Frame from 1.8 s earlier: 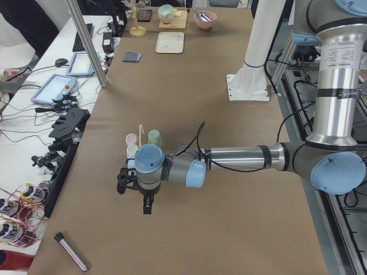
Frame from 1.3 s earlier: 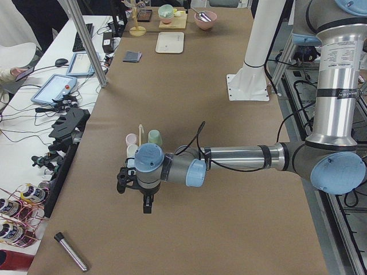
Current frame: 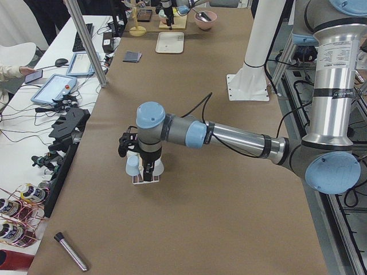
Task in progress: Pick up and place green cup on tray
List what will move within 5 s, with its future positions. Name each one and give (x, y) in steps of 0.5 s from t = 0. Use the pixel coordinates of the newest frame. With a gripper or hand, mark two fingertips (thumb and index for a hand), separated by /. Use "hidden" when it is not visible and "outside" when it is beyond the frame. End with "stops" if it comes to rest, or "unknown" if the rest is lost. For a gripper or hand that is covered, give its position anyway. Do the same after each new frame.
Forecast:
robot's left gripper: (148, 180)/(152, 162) (150, 138)/(155, 124) (152, 108)/(158, 96) (159, 102)/(168, 94) (167, 101)/(180, 102) (168, 108)/(181, 116) (165, 112)/(177, 124) (164, 120)/(174, 131) (164, 126)/(173, 138) (162, 129)/(171, 140) (160, 131)/(168, 142)
robot's right gripper: (171, 29)/(173, 24) (170, 31)/(172, 26) (171, 31)/(173, 27) (173, 32)/(174, 29) (174, 33)/(175, 31) (174, 34)/(175, 32) (175, 33)/(175, 32) (174, 30)/(174, 30) (176, 26)/(176, 26) (179, 23)/(179, 23) (180, 31)/(180, 31)

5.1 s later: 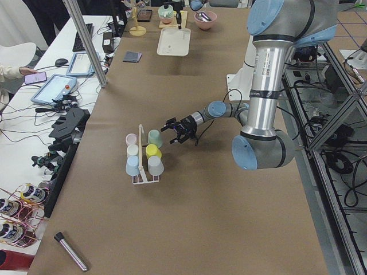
green cup: (155, 138) (155, 138) (154, 138) (154, 138) (155, 137) (155, 136) (151, 122) (153, 111) (157, 100) (171, 90) (184, 81)
cream tray: (174, 42) (178, 56) (182, 69) (185, 83) (186, 88) (186, 92) stops
smartphone: (36, 77) (35, 77) (35, 77) (34, 77) (34, 77) (34, 77) (33, 75) (34, 74) (34, 73) (28, 71) (21, 69)
human hand on the left: (37, 71)/(33, 73) (37, 71)/(33, 73) (37, 71)/(33, 73) (37, 71)/(33, 73) (36, 71)/(32, 73) (36, 71)/(32, 73) (34, 70)/(31, 74) (33, 70)/(30, 74) (33, 70)/(29, 73) (27, 68)/(26, 72) (22, 66)/(23, 70)
robot's left gripper: (160, 131)/(168, 142) (154, 131)/(163, 142) (150, 134)/(157, 145) (148, 135)/(156, 146) (148, 135)/(154, 144) (150, 134)/(156, 143) (147, 121)/(152, 130) (144, 103)/(148, 115) (152, 94)/(157, 105) (170, 81)/(177, 85) (184, 77)/(192, 76)
robot's right gripper: (180, 33)/(180, 32) (182, 47)/(182, 47) (189, 60)/(189, 60) (192, 68)/(192, 68) (192, 73)/(192, 73) (189, 73)/(189, 71) (179, 61)/(180, 58) (177, 44)/(177, 41) (180, 28)/(180, 25) (182, 17)/(181, 12) (182, 14)/(182, 9)

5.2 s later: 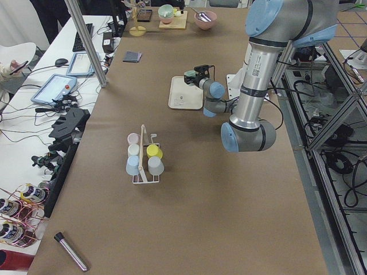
green cup: (190, 77) (188, 79) (185, 81) (184, 82) (184, 82) (185, 84) stops
smartphone: (19, 68) (16, 67) (13, 66) (12, 66) (11, 67) (11, 69) (11, 71) stops
green-handled reacher stick: hidden hidden hidden (57, 13) (52, 17) (47, 22) (42, 26) (41, 26) (40, 26) hidden hidden
human hand on the left: (20, 65)/(21, 70) (17, 64)/(20, 69) (15, 64)/(18, 69) (13, 64)/(17, 69) (12, 65)/(16, 70) (12, 66)/(16, 72) (13, 68)/(15, 74) stops
human hand on the right: outside outside outside (50, 4)/(47, 8) (44, 8)/(43, 12) (40, 8)/(39, 14) (35, 8)/(35, 15) (33, 7)/(33, 14) (32, 6)/(32, 12) outside outside
robot's left gripper: (185, 76)/(193, 74) (181, 79)/(190, 77) (180, 81)/(188, 78) (178, 82)/(186, 79) (179, 81)/(187, 78) (179, 81)/(187, 78) (178, 82)/(189, 78) (178, 81)/(189, 77) (177, 76)/(189, 72) (164, 66)/(176, 62) (139, 71)/(150, 68)

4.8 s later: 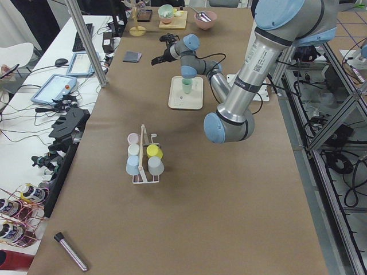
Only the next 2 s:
robot's left gripper: (152, 64)/(163, 61) (124, 89)/(134, 84) (116, 138)/(120, 125) (135, 177)/(133, 158) (151, 195)/(149, 174)

